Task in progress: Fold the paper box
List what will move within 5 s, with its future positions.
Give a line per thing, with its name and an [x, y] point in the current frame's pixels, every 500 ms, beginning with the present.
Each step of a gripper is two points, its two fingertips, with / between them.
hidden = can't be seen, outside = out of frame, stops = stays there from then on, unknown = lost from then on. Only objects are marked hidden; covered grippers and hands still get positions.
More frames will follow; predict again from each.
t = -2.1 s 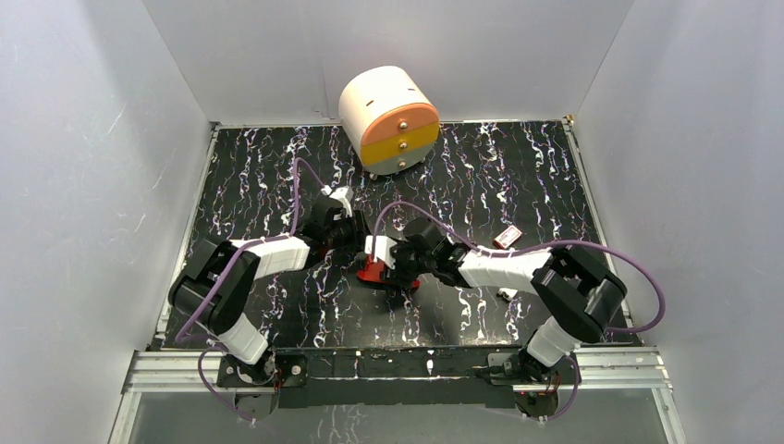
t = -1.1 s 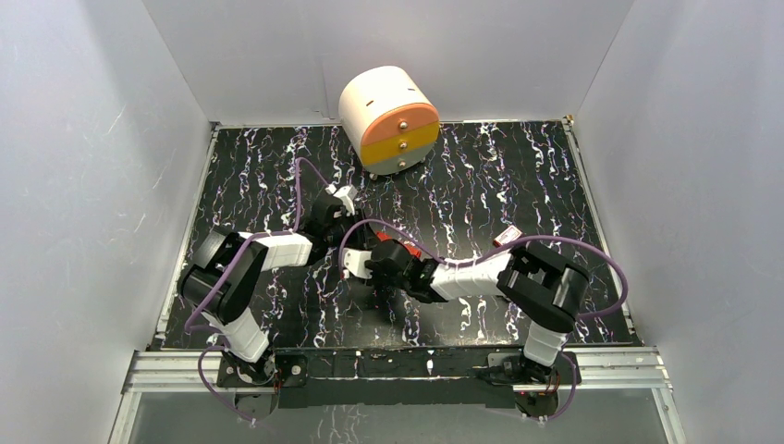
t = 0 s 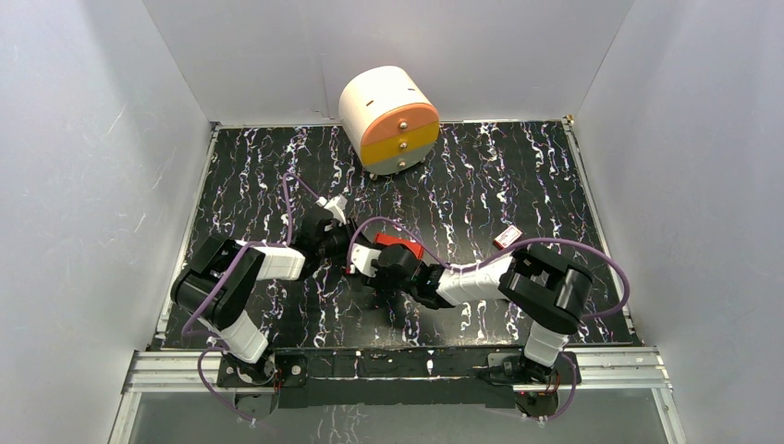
robot's left gripper: [373, 253]/[377, 252] [364, 258]/[373, 256] [349, 259]/[363, 255] [338, 261]/[356, 256] [333, 258]/[351, 253] [331, 254]/[348, 249] [328, 247]/[346, 242] [322, 235]/[342, 234] [326, 253]/[345, 252] stops
robot's right gripper: [379, 271]/[386, 251] [377, 271]/[391, 242] [388, 286]/[401, 255] [390, 282]/[398, 255] [391, 274]/[393, 261] [395, 263]/[395, 262] [389, 261]/[389, 261] [387, 255]/[387, 255] [378, 248]/[378, 248] [378, 248]/[379, 243] [375, 244]/[379, 229]

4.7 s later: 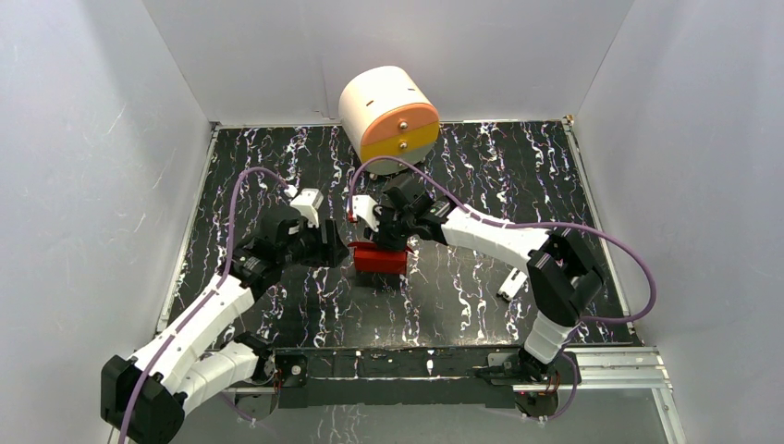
robot's left gripper: [328, 248]/[348, 251] [329, 241]/[348, 247] [330, 234]/[349, 243] [337, 236]/[353, 244] [342, 237]/[355, 244] [344, 241]/[356, 247] [350, 242]/[358, 246] [355, 244]/[358, 245] [358, 245]/[358, 245] stops
robot's right gripper: [377, 247]/[379, 239] [377, 238]/[387, 213] [407, 239]/[426, 221] [413, 256]/[425, 245] [407, 256]/[415, 247] stops

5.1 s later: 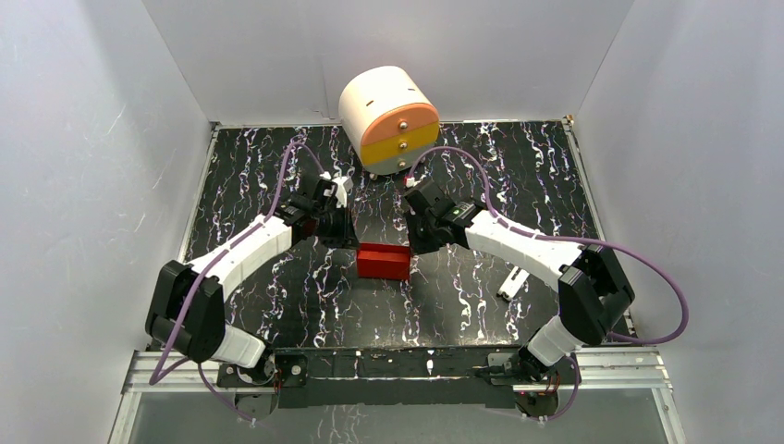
robot's left gripper: [361, 247]/[361, 247] [359, 251]/[359, 251] [357, 252]/[357, 252] [357, 253]/[357, 253] [358, 255]/[358, 255] [363, 260]/[363, 260] stops

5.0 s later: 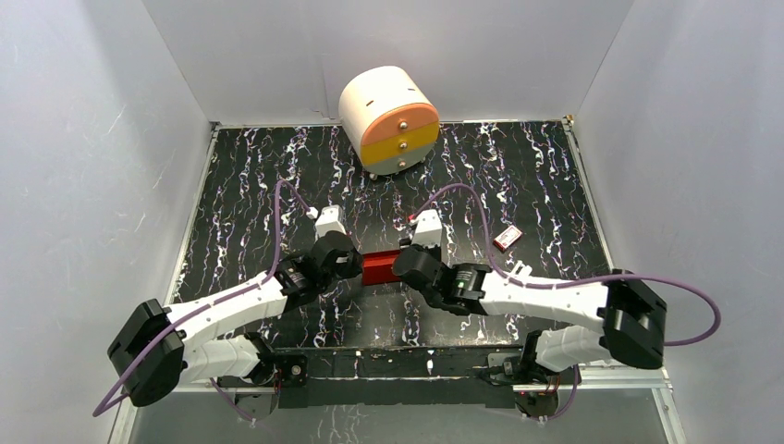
robot's left gripper: [363, 260]/[363, 260] [363, 260]/[363, 260] [363, 262]/[363, 262] [363, 263]/[363, 263] [363, 263]/[363, 263] [364, 263]/[364, 263] [363, 263]/[363, 263] [356, 272]/[363, 272] [340, 279]/[363, 272] [340, 275]/[353, 254] [347, 269]/[355, 250]
robot's right gripper: [405, 258]/[420, 255] [399, 273]/[422, 242] [414, 273]/[421, 237] [412, 278]/[413, 243] [411, 277]/[411, 247] [410, 269]/[410, 251] [409, 269]/[410, 257] [408, 269]/[409, 259] [405, 267]/[405, 258] [402, 263]/[403, 254] [400, 262]/[402, 253]

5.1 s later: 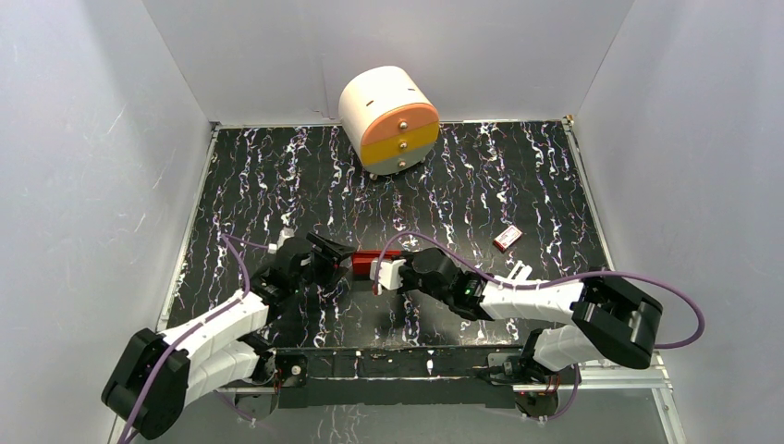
robot's left gripper: [349, 266]/[355, 251] [352, 261]/[356, 251] [354, 253]/[355, 252] [356, 250]/[356, 249] [355, 250]/[357, 248] [344, 248]/[349, 243] [350, 249]/[356, 242] [356, 254]/[362, 246] [358, 259]/[364, 252] [359, 259]/[363, 253] [361, 251]/[365, 246]
robot's right gripper: [400, 262]/[401, 253] [398, 259]/[400, 250] [401, 257]/[403, 248] [401, 261]/[405, 246] [402, 271]/[415, 241] [402, 245]/[431, 225] [402, 231]/[426, 231] [399, 233]/[416, 235] [403, 238]/[408, 238] [405, 235]/[406, 235] [409, 231]/[409, 232]

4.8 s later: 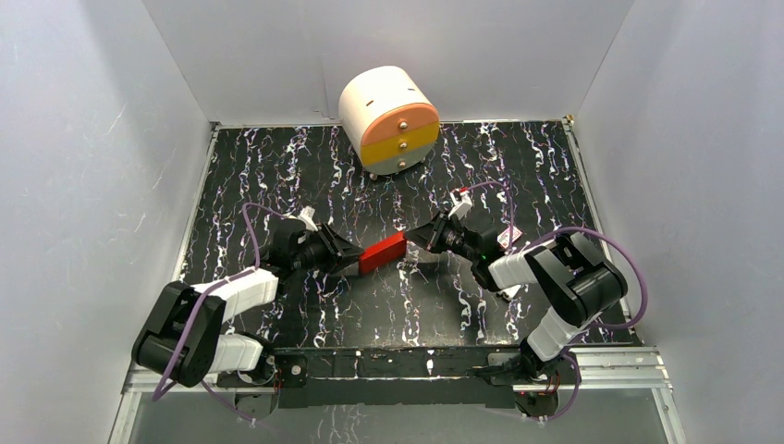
robot's left gripper: [359, 258]/[363, 253] [358, 240]/[363, 236] [350, 240]/[358, 233] [355, 246]/[362, 240] [358, 244]/[361, 241] [357, 246]/[359, 244] [358, 244]/[360, 243] [355, 244]/[358, 242] [344, 224]/[357, 224] [363, 223]/[378, 237] [377, 230]/[387, 252]
robot's right gripper: [406, 234]/[406, 234] [408, 237]/[413, 237] [406, 237]/[418, 239] [404, 240]/[414, 242] [404, 239]/[412, 241] [405, 238]/[413, 240] [406, 240]/[411, 240] [405, 240]/[411, 237] [413, 216]/[437, 206] [457, 214]/[491, 202] [467, 221]/[502, 209]

